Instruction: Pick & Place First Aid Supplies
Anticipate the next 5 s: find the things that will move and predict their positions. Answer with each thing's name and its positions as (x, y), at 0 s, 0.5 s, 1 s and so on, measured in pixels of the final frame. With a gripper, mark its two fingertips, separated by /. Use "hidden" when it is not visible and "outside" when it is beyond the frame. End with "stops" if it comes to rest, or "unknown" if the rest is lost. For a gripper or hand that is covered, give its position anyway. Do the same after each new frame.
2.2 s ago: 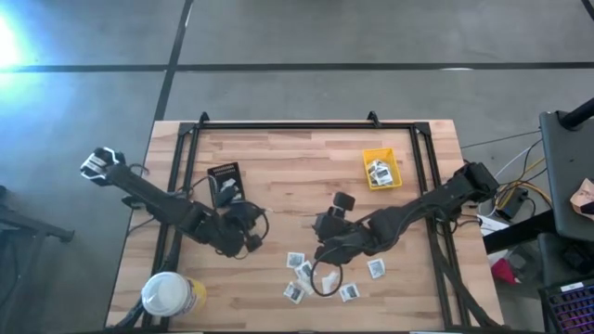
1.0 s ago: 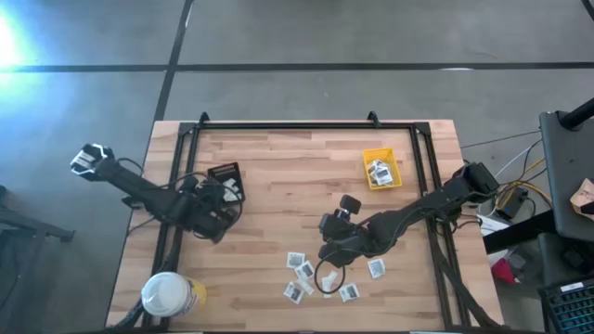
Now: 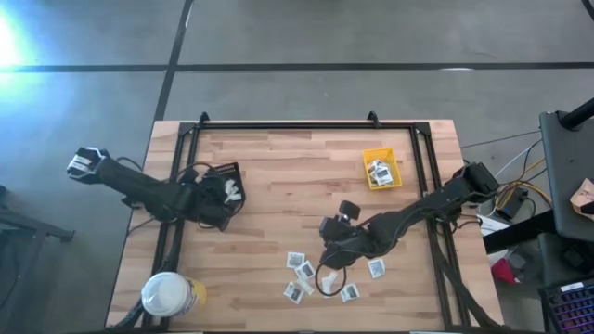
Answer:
square white wipe packet: (376, 268) (376, 268) hidden (376, 268) (376, 268) (376, 268) (376, 268) (376, 268) (376, 266) (377, 257) (379, 229)
robot's left gripper: (219, 181)/(225, 186) (238, 185)/(243, 191) (259, 205)/(262, 212) (265, 214)/(268, 222) stops
robot's right gripper: (321, 233)/(324, 226) (333, 253)/(335, 245) (364, 276)/(364, 269) (380, 286)/(379, 276) (378, 286)/(376, 276) (377, 279)/(375, 269) (375, 282)/(373, 272) (374, 278)/(373, 273) (374, 275)/(374, 274) (376, 271)/(376, 271) (373, 234)/(373, 234)

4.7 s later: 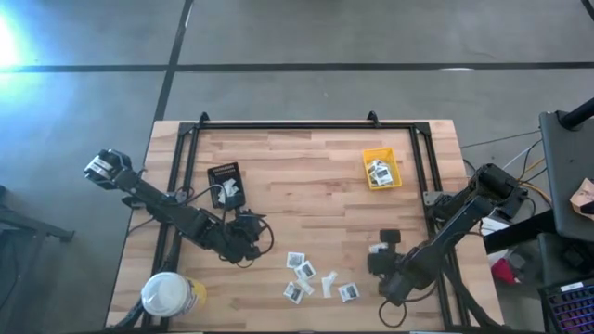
square white wipe packet: (378, 251) (378, 213) (378, 182) hidden hidden hidden hidden (383, 173) stops
robot's left gripper: (266, 216)/(268, 224) (266, 216)/(268, 224) (266, 217)/(268, 225) (266, 217)/(268, 225) (266, 218)/(268, 226) (266, 218)/(268, 226) (266, 221)/(268, 229) (271, 229)/(272, 237) (279, 240)/(280, 248) (289, 254)/(289, 263) (292, 274)/(290, 283)
robot's right gripper: (374, 260)/(374, 260) (370, 218)/(370, 218) (377, 181)/(377, 181) (381, 169)/(381, 169) (379, 169)/(379, 169) (378, 172)/(380, 170) (372, 178)/(377, 174) (366, 201)/(368, 197) (346, 231)/(347, 229) (341, 243)/(342, 241) (334, 252)/(335, 250)

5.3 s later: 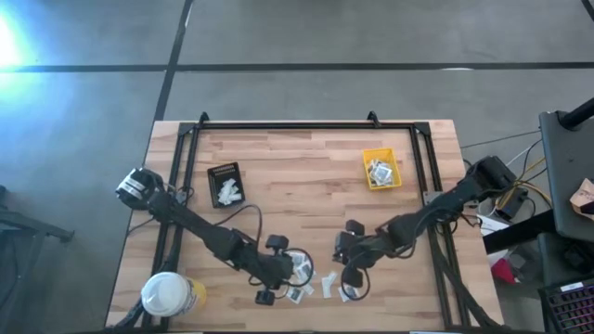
square white wipe packet: (295, 260) (296, 260) (296, 260) (297, 248) (297, 237) (298, 228) stops
square white wipe packet: (305, 271) (305, 271) (305, 271) (306, 262) (306, 253) (306, 246) stops
robot's left gripper: (292, 274)/(290, 283) (288, 259)/(287, 268) (293, 251)/(293, 258) (289, 242)/(290, 250) (288, 224)/(290, 231) (285, 219)/(289, 223) (286, 222)/(288, 226) (289, 228)/(289, 228) stops
robot's right gripper: (333, 260)/(333, 257) (339, 275)/(339, 272) (339, 272)/(339, 270) (337, 267)/(337, 265) (334, 257)/(334, 255) (327, 236)/(328, 234) (326, 230)/(327, 228) (332, 229)/(333, 228) (328, 230)/(329, 228) (324, 227)/(325, 225) (319, 233)/(320, 230)

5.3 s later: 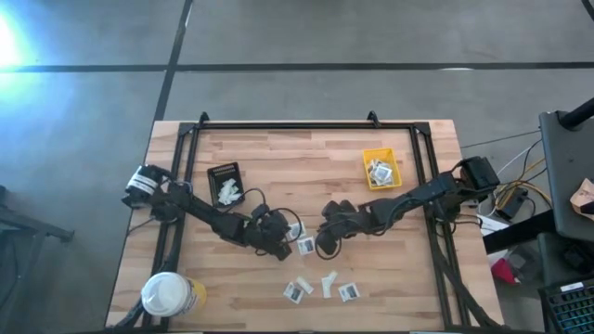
square white wipe packet: (296, 231) (296, 231) (297, 232) (297, 233) (296, 234) (299, 233) (305, 231) (314, 225) (336, 200) (358, 174) (375, 163)
robot's right gripper: (317, 231)/(319, 228) (315, 227)/(317, 225) (310, 226)/(313, 223) (305, 234)/(309, 230) (298, 238)/(302, 234) (302, 235)/(303, 235) (303, 236)/(303, 235) (317, 225)/(317, 225) (337, 194)/(337, 194) (362, 172)/(362, 172) (378, 165)/(378, 165)

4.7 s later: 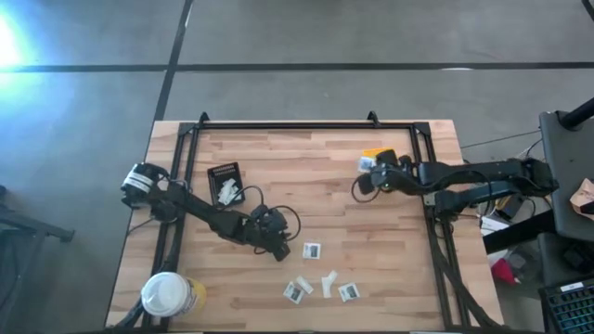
white wrapped bandage: (304, 285) (304, 285) (304, 285) (304, 285) (304, 285) (304, 285) (304, 285) (304, 285) (304, 285) (304, 279) (305, 269)
robot's left gripper: (287, 228)/(291, 233) (287, 228)/(291, 233) (287, 228)/(291, 234) (287, 234)/(290, 240) (294, 256)/(294, 263) (293, 279)/(291, 285) (296, 291)/(294, 295) (303, 285)/(302, 288) (305, 281)/(305, 281) (301, 279)/(301, 279) (299, 259)/(299, 259)
robot's right gripper: (370, 168)/(370, 168) (381, 167)/(381, 167) (382, 170)/(383, 170) (383, 167)/(388, 166) (372, 187)/(376, 185) (355, 202)/(357, 200) (355, 205)/(356, 203) (342, 222)/(344, 219) (333, 231)/(334, 228) stops

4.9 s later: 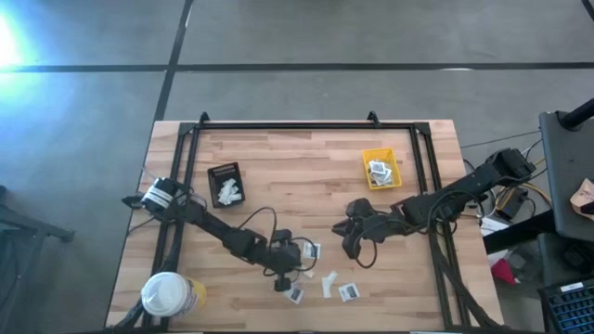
white wrapped bandage: (304, 271) (307, 260) stops
robot's right gripper: (332, 231)/(333, 228) (339, 252)/(339, 249) (335, 258)/(335, 255) (329, 267)/(328, 265) (321, 273)/(320, 271) (316, 272)/(313, 267) (315, 270)/(313, 265) (313, 263)/(312, 259) (315, 262)/(313, 259) (315, 264)/(313, 259) (310, 260)/(309, 257)

